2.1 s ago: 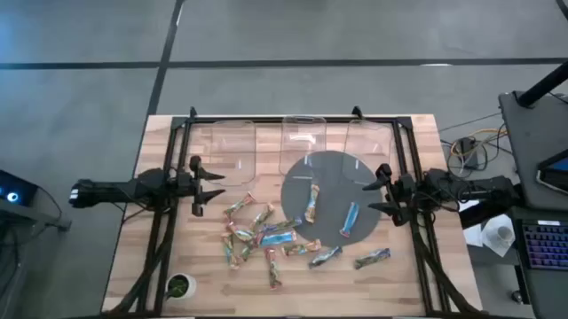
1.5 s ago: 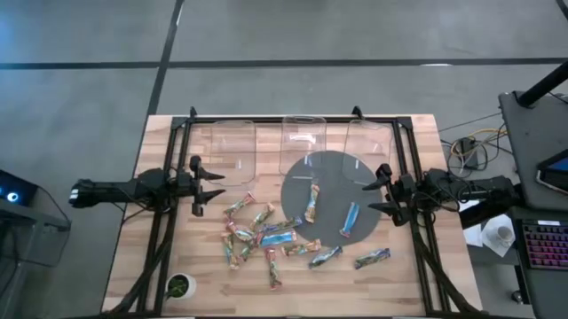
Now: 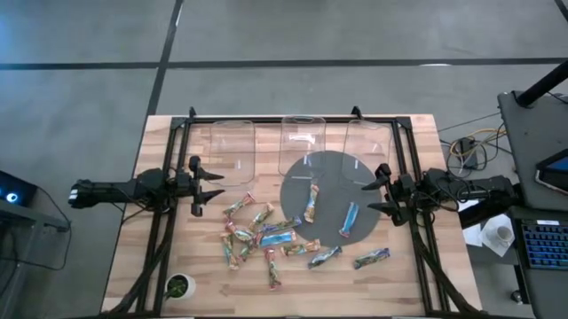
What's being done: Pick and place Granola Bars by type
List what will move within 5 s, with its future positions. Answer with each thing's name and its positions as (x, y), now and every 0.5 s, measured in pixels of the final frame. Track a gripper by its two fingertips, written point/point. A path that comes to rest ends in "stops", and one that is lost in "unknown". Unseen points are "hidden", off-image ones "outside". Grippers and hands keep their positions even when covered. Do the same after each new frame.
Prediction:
robot's right gripper: (367, 204)/(362, 190) (367, 204)/(362, 190) (369, 201)/(363, 189) (373, 166)/(366, 168) (374, 164)/(369, 160) (382, 152)/(374, 153) (385, 158)/(375, 158) (366, 221)/(368, 214) (379, 256)/(379, 243) (378, 263)/(375, 247) (377, 264)/(374, 245)

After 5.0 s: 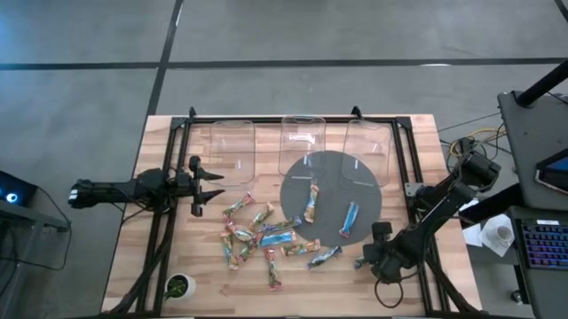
dark blue granola bar: (372, 259) (373, 249) (378, 222) (380, 177) (376, 155) (364, 169) stops
dark blue granola bar: (325, 257) (325, 257) (325, 257) (325, 257) (325, 257) (325, 257) (325, 257) (325, 257) (324, 258) (324, 259) (332, 234)
robot's right gripper: (377, 264)/(374, 245) (377, 258)/(377, 249) (364, 227)/(366, 225) (379, 158)/(381, 159) (376, 154)/(380, 155) (348, 178)/(356, 172) (348, 237)/(348, 225) (339, 259)/(335, 241) (336, 261)/(331, 243) (336, 259)/(335, 250) (333, 250)/(333, 250)

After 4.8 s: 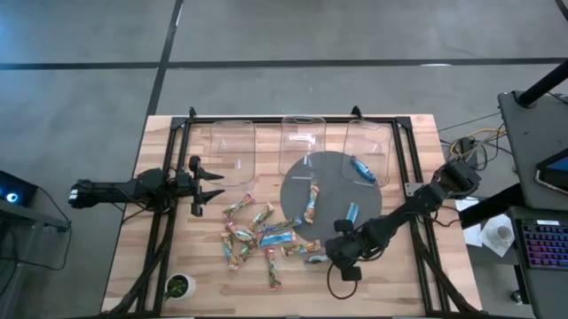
dark blue granola bar: (323, 258) (346, 199) (381, 145) (372, 156) (364, 166) (359, 173) stops
light blue granola bar: (350, 220) (350, 220) (350, 220) (350, 220) (350, 220) (350, 220) hidden hidden (304, 148) (306, 151) hidden
robot's right gripper: (335, 255)/(335, 254) (345, 198)/(345, 198) (383, 163)/(383, 163) (373, 171)/(378, 171) (359, 213)/(359, 204) (356, 227)/(352, 214) (357, 227)/(349, 215) (335, 218)/(335, 216) (295, 163)/(297, 163) (294, 145)/(302, 143) (285, 163)/(291, 156)

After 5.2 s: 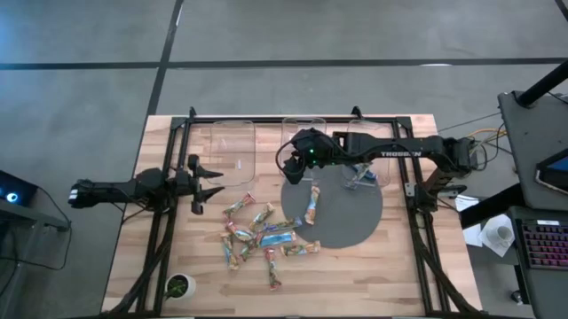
robot's left gripper: (223, 175)/(224, 187) (215, 167)/(211, 173) (219, 174)/(213, 176) (218, 177)/(221, 182) (232, 187)/(236, 194) (222, 210)/(225, 218) (225, 210)/(230, 219) (233, 203)/(238, 211) (232, 198)/(237, 206) (235, 206)/(238, 209) (235, 196)/(238, 200)
robot's right gripper: (285, 161)/(291, 155) (284, 161)/(291, 155) (282, 166)/(288, 160) (281, 179)/(287, 173) (281, 176)/(288, 170) (290, 179)/(296, 171) (294, 164)/(299, 155) (295, 160)/(300, 152) (295, 160)/(300, 152) (295, 160)/(301, 152) (288, 151)/(294, 143)

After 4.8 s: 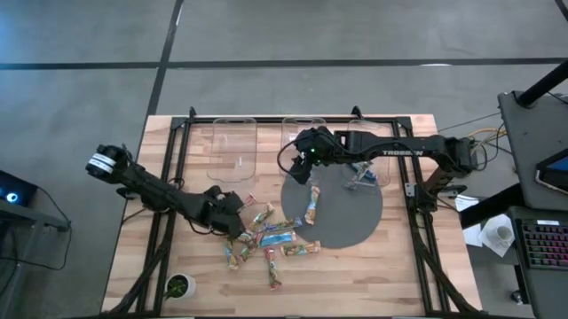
red and green granola bar: (240, 206) (253, 184) (264, 176) (273, 174) (278, 172) (279, 171) (279, 170) (279, 170) (278, 171) (286, 173) (300, 163)
robot's left gripper: (237, 208)/(240, 211) (252, 179)/(255, 182) (258, 179)/(260, 183) (272, 174)/(273, 178) (269, 173)/(271, 177) (272, 171)/(273, 175) (274, 170)/(276, 174) (274, 169)/(276, 173) (274, 169)/(276, 174) (268, 162)/(272, 169) (261, 168)/(267, 175)
robot's right gripper: (293, 159)/(299, 151) (288, 153)/(293, 147) (285, 175)/(288, 169) (279, 177)/(283, 168) (287, 168)/(294, 159) (288, 173)/(292, 162) (286, 171)/(289, 163) (283, 169)/(285, 162) (284, 169)/(285, 164) (284, 166)/(285, 164) (299, 139)/(299, 138)

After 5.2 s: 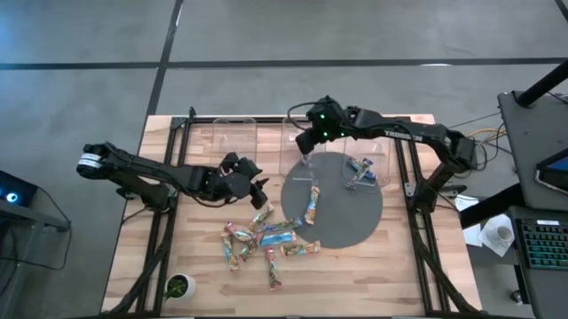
robot's left gripper: (262, 170)/(267, 176) (246, 176)/(252, 182) (237, 210)/(239, 218) (237, 232)/(237, 240) (233, 228)/(233, 236) (235, 228)/(235, 237) (242, 223)/(243, 232) (242, 223)/(244, 231) (235, 224)/(237, 238) (236, 222)/(235, 235) (233, 221)/(233, 234)
robot's right gripper: (300, 139)/(301, 139) (295, 148)/(301, 144) (289, 157)/(295, 149) (290, 158)/(296, 150) (291, 159)/(296, 151) (291, 159)/(297, 152) (291, 159)/(297, 152) (291, 157)/(298, 149) (292, 158)/(299, 151) (295, 161)/(302, 154) (295, 161)/(302, 155)

